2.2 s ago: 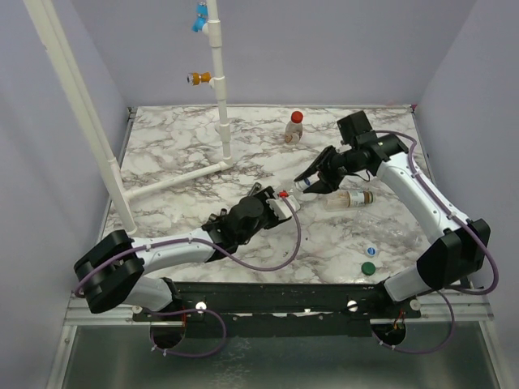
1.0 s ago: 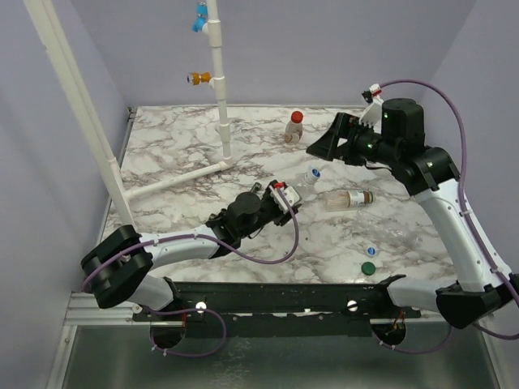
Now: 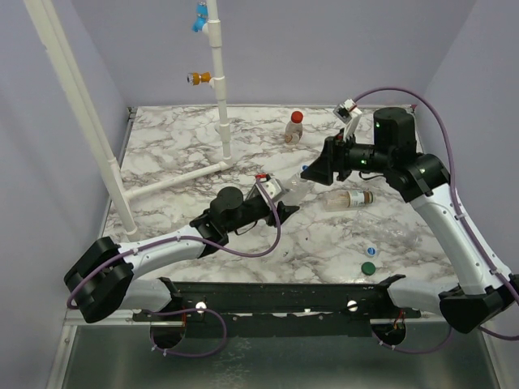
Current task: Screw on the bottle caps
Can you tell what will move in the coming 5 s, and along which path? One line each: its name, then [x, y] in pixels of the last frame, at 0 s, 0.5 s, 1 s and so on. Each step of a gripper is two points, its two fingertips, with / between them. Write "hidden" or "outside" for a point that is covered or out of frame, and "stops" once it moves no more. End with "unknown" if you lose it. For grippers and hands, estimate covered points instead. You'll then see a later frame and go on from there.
clear plastic bottle: [285, 195] [285, 195] [285, 195] [286, 195] [287, 194] [289, 189] [288, 177] [288, 171] [289, 166] [291, 174] [294, 191]
blue and white bottle cap: [305, 169] hidden hidden hidden hidden hidden hidden hidden [318, 144] [314, 152] [308, 166]
robot's left gripper: [291, 192]/[300, 207] [291, 193]/[299, 207] [291, 193]/[299, 207] [291, 193]/[299, 207] [291, 192]/[300, 205] [289, 185]/[299, 198] [281, 170]/[293, 182] [276, 161]/[287, 171] [276, 159]/[288, 168] [290, 170]/[303, 180] [297, 197]/[305, 209]
robot's right gripper: [302, 174]/[312, 166] [298, 174]/[307, 167] [300, 170]/[310, 164] [301, 170]/[308, 166] [303, 168]/[309, 165] [303, 163]/[309, 161] [304, 152]/[311, 153] [306, 149]/[312, 153] [305, 145]/[315, 153] [302, 146]/[326, 162] [310, 146]/[337, 149]

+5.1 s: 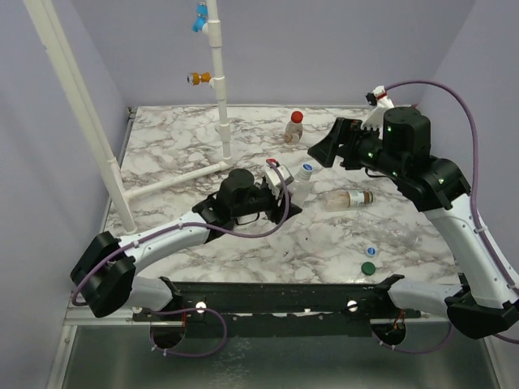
clear plastic bottle: [294, 194] [290, 210] [289, 210] [289, 210] [289, 210] [292, 201] [296, 186] [294, 178] [289, 187] [287, 201] [287, 200]
robot's left gripper: [295, 198]/[303, 211] [297, 210]/[301, 223] [296, 212]/[300, 226] [295, 213]/[299, 227] [295, 214]/[299, 227] [296, 205]/[302, 217] [287, 188]/[300, 198] [285, 180]/[298, 190] [288, 184]/[298, 195] [293, 213]/[294, 226] [293, 215]/[294, 228]
robot's right gripper: [310, 150]/[334, 150] [297, 175]/[309, 166] [297, 178]/[306, 170] [297, 180]/[304, 174] [298, 181]/[303, 177] [301, 174]/[306, 171] [304, 161]/[311, 163] [308, 156]/[318, 161] [306, 146]/[331, 153] [294, 173]/[305, 165] [292, 180]/[296, 175]

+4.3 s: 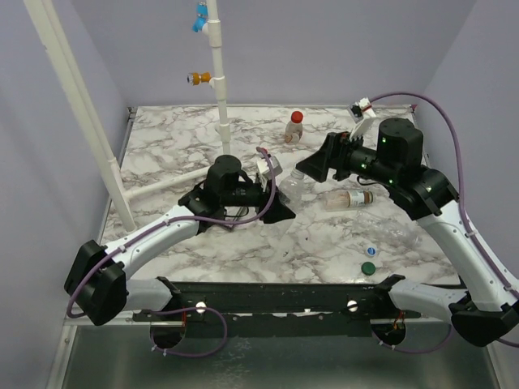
clear plastic bottle: [286, 201] [287, 200] [288, 200] [288, 194] [285, 190] [281, 187] [281, 202] [281, 207] [284, 201] [292, 183] [292, 179]
blue and white bottle cap: hidden hidden hidden hidden hidden [293, 153] [294, 167] [293, 172] [293, 172] hidden hidden
robot's left gripper: [292, 204]/[296, 215] [293, 216]/[294, 228] [293, 209]/[295, 222] [285, 184]/[298, 193] [282, 179]/[295, 188] [280, 185]/[290, 194] [290, 209]/[291, 220] [289, 214]/[289, 224] [289, 208]/[290, 219] [287, 187]/[299, 195] [290, 182]/[303, 192]
robot's right gripper: [298, 164]/[316, 159] [291, 180]/[298, 173] [293, 176]/[296, 173] [297, 155]/[304, 156] [298, 151]/[310, 156] [299, 150]/[325, 154] [287, 180]/[298, 172] [286, 179]/[291, 172] [289, 170]/[290, 169] [296, 155]/[301, 156] [295, 146]/[320, 154]

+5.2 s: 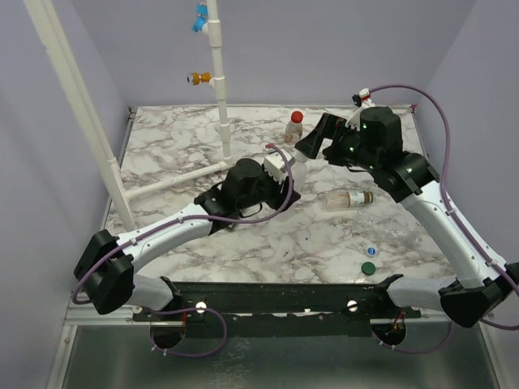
clear plastic bottle: [291, 181] [283, 206] [283, 206] [286, 197] [280, 181] [269, 181] [274, 197] [277, 205] [277, 206] [276, 197] [275, 183]
blue and white bottle cap: hidden hidden hidden hidden hidden [276, 151] [282, 160] [288, 164] [287, 165] [286, 161] [285, 153]
robot's left gripper: [290, 186]/[301, 196] [292, 211]/[293, 222] [291, 214]/[291, 225] [288, 198]/[296, 207] [274, 189]/[288, 197] [266, 183]/[277, 190] [284, 205]/[284, 214] [286, 209]/[285, 217] [286, 211]/[285, 219] [287, 196]/[292, 204] [276, 185]/[289, 192]
robot's right gripper: [298, 144]/[323, 150] [291, 170]/[302, 160] [291, 174]/[294, 169] [291, 161]/[296, 160] [291, 160]/[297, 162] [307, 145]/[325, 149] [298, 171]/[300, 164] [288, 172]/[288, 166] [285, 167]/[285, 164] [284, 157]/[288, 156] [284, 154]/[291, 154]

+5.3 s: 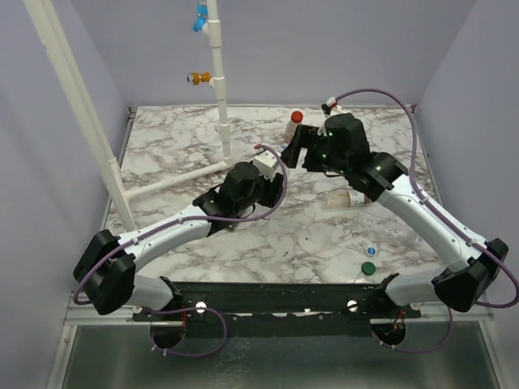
clear plastic bottle: [274, 174] [277, 194] [279, 207] [279, 198] [277, 182] [282, 190] [284, 203] [283, 204] [285, 198] [285, 185] [276, 188]
blue and white bottle cap: [284, 148] [288, 161] [291, 169] [289, 163] [284, 152] hidden hidden hidden hidden hidden hidden
robot's left gripper: [273, 183]/[285, 190] [281, 200]/[285, 209] [287, 212]/[287, 220] [288, 211]/[288, 219] [274, 188]/[284, 196] [276, 188]/[286, 198] [291, 212]/[294, 221] [290, 209]/[292, 218] [288, 200]/[294, 210] [280, 186]/[292, 196] [272, 186]/[282, 197]
robot's right gripper: [282, 154]/[306, 156] [295, 164]/[305, 159] [293, 172]/[291, 168] [291, 169]/[291, 168] [290, 170]/[290, 170] [290, 168]/[305, 168] [284, 164]/[292, 160] [285, 169]/[291, 165] [289, 164]/[294, 163] [292, 157]/[299, 158] [296, 152]/[314, 156]

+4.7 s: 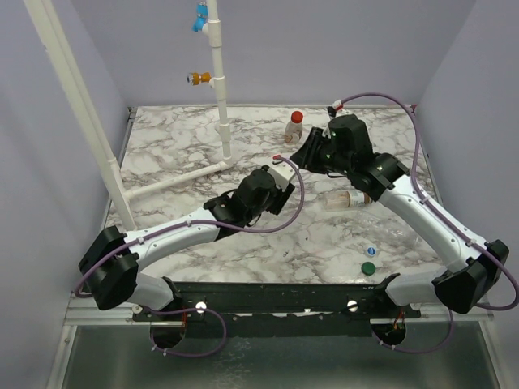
clear plastic bottle: [281, 180] [274, 193] [274, 198] [278, 198] [300, 180] [331, 144] [335, 129] [328, 125] [325, 126] [324, 126] [321, 128]
robot's left gripper: [275, 184]/[287, 194] [272, 190]/[281, 203] [282, 190]/[290, 204] [283, 192]/[291, 206] [276, 184]/[294, 208] [257, 172]/[281, 189] [250, 174]/[275, 189] stops
robot's right gripper: [292, 159]/[299, 160] [294, 158]/[308, 160] [285, 179]/[300, 178] [293, 179]/[301, 179] [304, 159]/[312, 159] [343, 123]/[352, 125] [338, 109]/[346, 109] [332, 104]/[340, 104] [328, 110]/[336, 110] [325, 110]/[334, 110] [318, 113]/[332, 112]

